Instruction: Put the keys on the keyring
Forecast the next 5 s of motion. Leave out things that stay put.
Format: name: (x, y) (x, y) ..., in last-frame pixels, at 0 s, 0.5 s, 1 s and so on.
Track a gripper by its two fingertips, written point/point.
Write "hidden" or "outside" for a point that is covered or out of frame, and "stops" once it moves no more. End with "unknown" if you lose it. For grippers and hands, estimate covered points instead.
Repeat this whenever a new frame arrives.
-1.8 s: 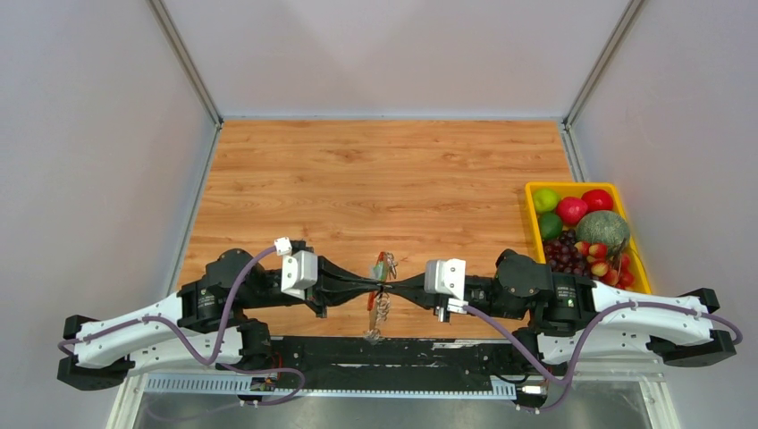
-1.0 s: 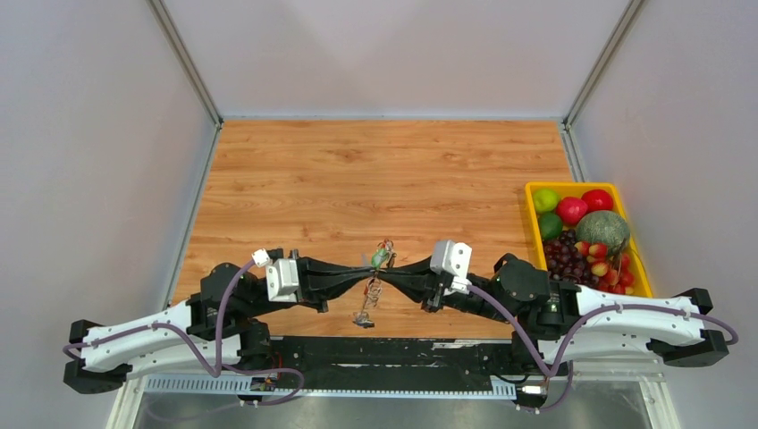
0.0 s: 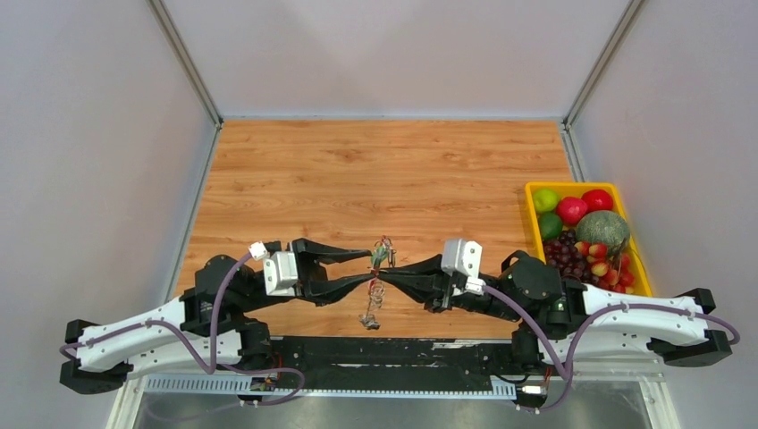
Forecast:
keyring bunch with keys and chain: (378, 277) (379, 287) (378, 292) (373, 295) (369, 294) (373, 295) (376, 294) (378, 293) (379, 294) (376, 299) (372, 305)
robot's left gripper: (372, 255)/(377, 276) (375, 267)/(377, 288) (375, 282)/(376, 293) (371, 287)/(372, 295) (371, 286)/(372, 294) (373, 287)/(373, 287) (373, 284)/(373, 284) (373, 283)/(373, 283) (374, 287)/(374, 287) (369, 292)/(369, 292) (366, 295)/(366, 295)
robot's right gripper: (378, 273)/(378, 273) (377, 282)/(377, 282) (377, 288)/(377, 288) (373, 289)/(373, 289) (372, 289)/(372, 289) (374, 291)/(374, 291) (375, 290)/(375, 289) (377, 293)/(377, 284) (382, 286)/(384, 272) (386, 296)/(388, 283) (377, 301)/(378, 289)

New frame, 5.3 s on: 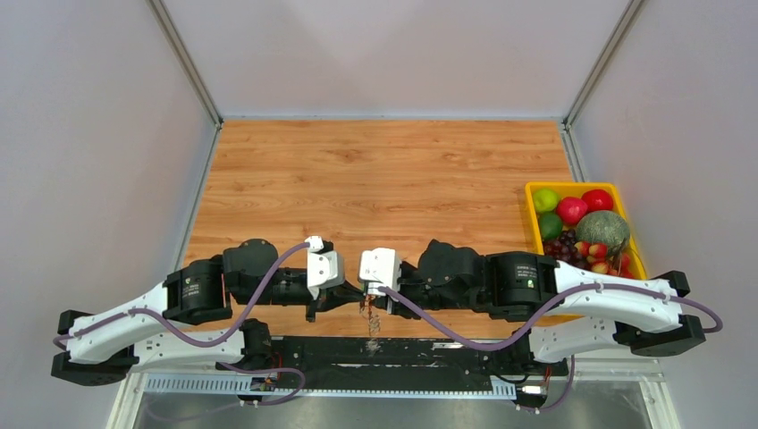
keyring bunch with keys and chain: (371, 308) (367, 309) (367, 309) (370, 301) (372, 293) (372, 291) (372, 289) (372, 287) (380, 289) (375, 286) (372, 287)
robot's left gripper: (365, 297)/(365, 297) (362, 298)/(362, 298) (362, 299)/(362, 299) (353, 288)/(353, 301) (363, 284)/(364, 298) (363, 273)/(365, 288) (364, 278)/(365, 285) (363, 280)/(363, 280) (372, 287)/(372, 287) (368, 280)/(369, 299) (364, 271)/(367, 292)
robot's right gripper: (371, 301)/(372, 291) (368, 301)/(369, 294) (368, 300)/(368, 300) (373, 298)/(373, 298) (373, 284)/(373, 284) stops

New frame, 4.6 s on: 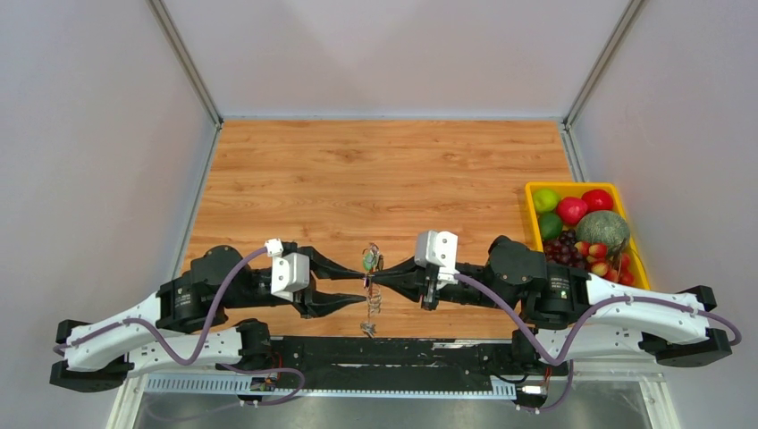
keyring bunch with keys and chain: (372, 286) (372, 288) (372, 289) (372, 288) (372, 288) (373, 286) (373, 284) (369, 286) (368, 300) (364, 308) (361, 307)
robot's left gripper: (366, 277)/(367, 297) (364, 270)/(366, 291) (362, 269)/(364, 290) (365, 273)/(366, 287) (368, 279)/(368, 284) (368, 279)/(368, 279) (370, 277)/(370, 277) (368, 280)/(368, 280) (365, 290)/(365, 290) (362, 295)/(362, 295) (360, 295)/(360, 295)
robot's right gripper: (372, 276)/(372, 276) (371, 279)/(371, 279) (370, 281)/(370, 281) (369, 281)/(369, 281) (368, 281)/(368, 281) (368, 282)/(368, 282) (374, 290)/(375, 280) (383, 295)/(386, 283) (374, 298)/(376, 286) (368, 298)/(370, 289) (364, 298)/(365, 293)

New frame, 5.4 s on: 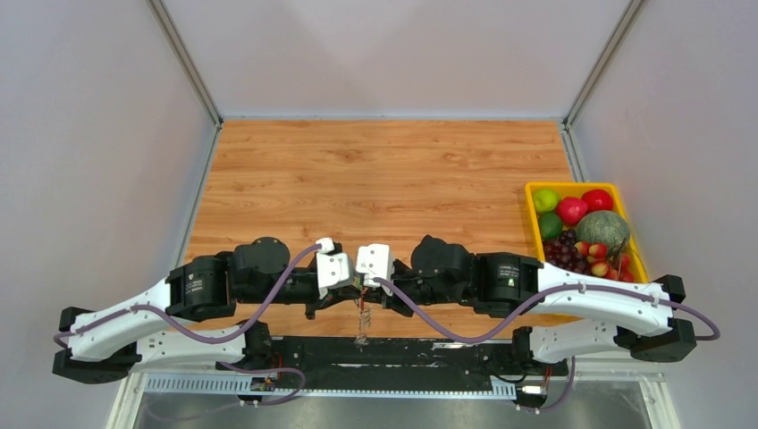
keyring bunch with keys and chain: (362, 307) (367, 299) (367, 293) (369, 291) (369, 290) (369, 288) (369, 286) (369, 284) (369, 282) (369, 281) (368, 294)
robot's left gripper: (361, 295)/(361, 295) (358, 280)/(359, 295) (364, 283)/(365, 293) (366, 286)/(366, 286) (367, 285)/(367, 285) (369, 281)/(369, 281) (369, 273)/(371, 291) (368, 279)/(369, 281) (368, 281)/(368, 281) (370, 281)/(370, 281) (373, 286)/(373, 286)
robot's right gripper: (364, 298)/(364, 298) (370, 295)/(370, 295) (369, 290)/(369, 290) (371, 289)/(371, 289) (372, 288)/(372, 288) (370, 283)/(370, 283) (367, 283)/(367, 283) (368, 283)/(368, 283) (368, 284)/(368, 284) (370, 291)/(370, 284) (372, 296)/(373, 284)

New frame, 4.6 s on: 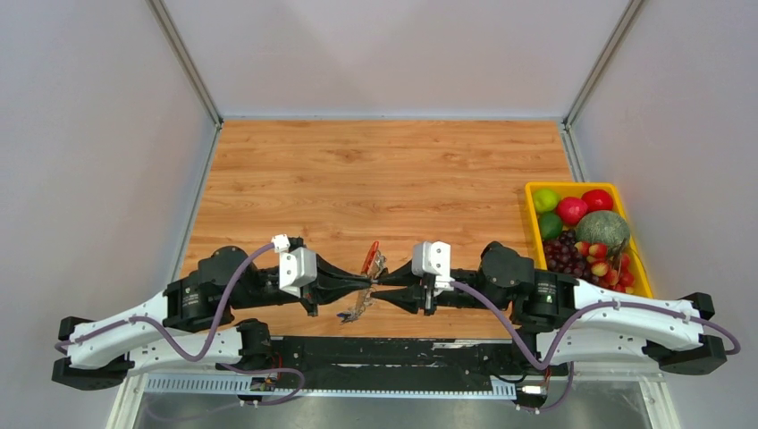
keyring bunch with keys and chain: (368, 281) (368, 299) (371, 304) (374, 306) (375, 310) (373, 311) (372, 314) (373, 310) (373, 303) (374, 295) (380, 292)
robot's left gripper: (371, 282)/(371, 282) (373, 288)/(373, 288) (368, 296)/(368, 296) (367, 300)/(367, 300) (366, 303)/(366, 303) (366, 305)/(366, 305) (363, 306)/(363, 306) (361, 297)/(361, 299) (360, 284)/(361, 291) (364, 287)/(364, 287) (367, 286)/(367, 286)
robot's right gripper: (371, 293)/(371, 284) (372, 297)/(373, 286) (372, 303)/(372, 291) (372, 302)/(372, 288) (368, 302)/(368, 291) (370, 306)/(370, 297) (368, 306)/(368, 306) (369, 300)/(369, 300) (372, 294)/(372, 294) (372, 283)/(372, 283) (374, 283)/(374, 283)

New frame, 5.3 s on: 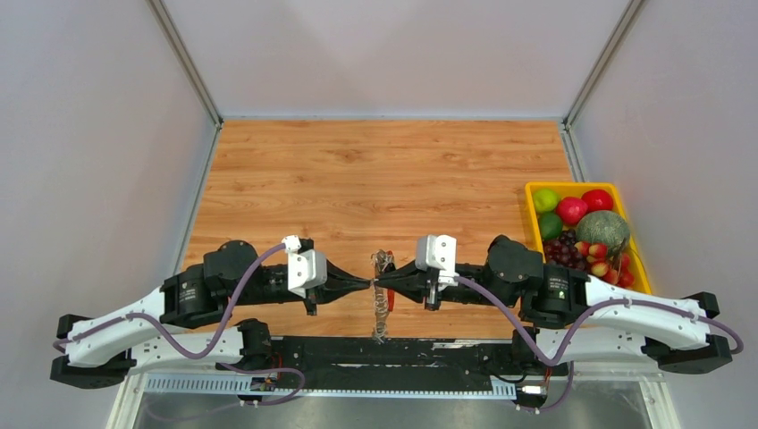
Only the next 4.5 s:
robot's right gripper: (376, 281)/(376, 281) (372, 280)/(372, 280) (373, 280)/(373, 280) (371, 283)/(371, 283) (371, 283)/(371, 283) (373, 280)/(373, 280) (374, 282)/(374, 282) (379, 292)/(380, 286) (380, 297)/(381, 284) (382, 304)/(383, 291)

